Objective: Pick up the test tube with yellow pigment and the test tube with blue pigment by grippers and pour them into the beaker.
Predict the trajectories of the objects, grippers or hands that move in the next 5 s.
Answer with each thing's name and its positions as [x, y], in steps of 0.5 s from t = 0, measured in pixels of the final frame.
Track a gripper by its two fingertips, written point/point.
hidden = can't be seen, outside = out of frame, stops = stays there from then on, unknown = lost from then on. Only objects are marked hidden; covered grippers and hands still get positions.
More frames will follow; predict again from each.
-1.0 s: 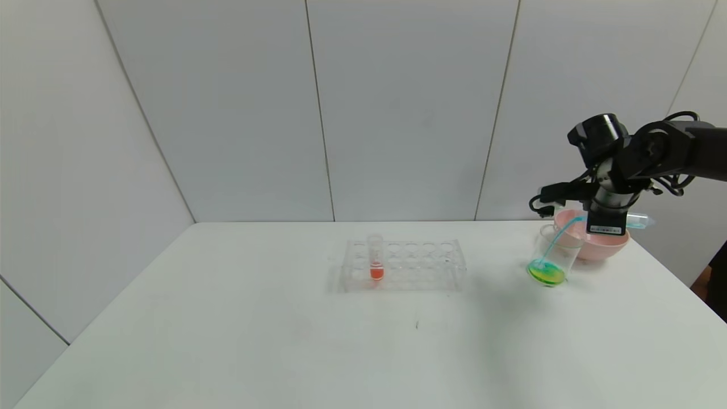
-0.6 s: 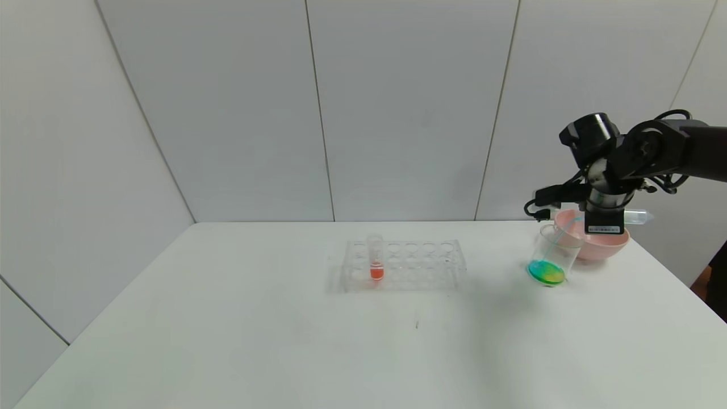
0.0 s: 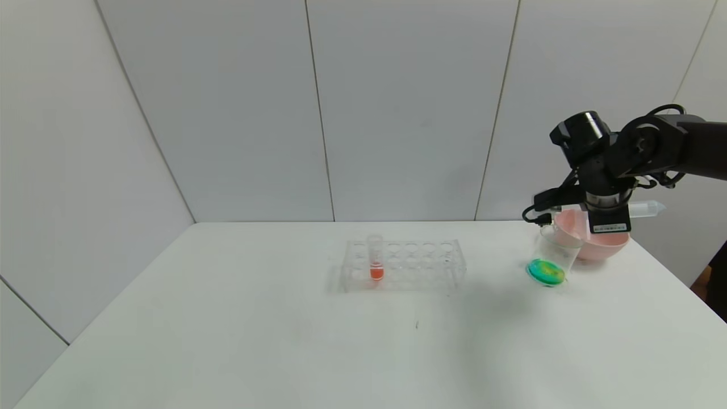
clear test tube for blue pigment: [624, 210] [599, 194] [575, 179] [577, 181] [630, 218] [645, 222] [642, 212] [618, 208] [606, 219] [586, 228] [587, 228]
robot's right gripper: [604, 217]/[603, 204] [566, 221]/[570, 209] [544, 189]/[554, 183] [560, 162]/[572, 160] [630, 203]/[643, 202] [662, 215]/[675, 214] [641, 199]/[653, 199] [616, 195]/[627, 195] [604, 206]/[622, 207] [585, 198]/[617, 198] [524, 177]/[563, 178]

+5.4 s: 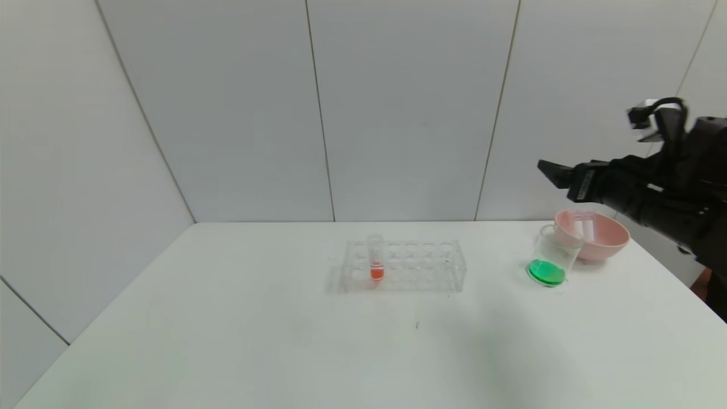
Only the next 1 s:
robot's right gripper: [544, 160]/[593, 160] outside outside

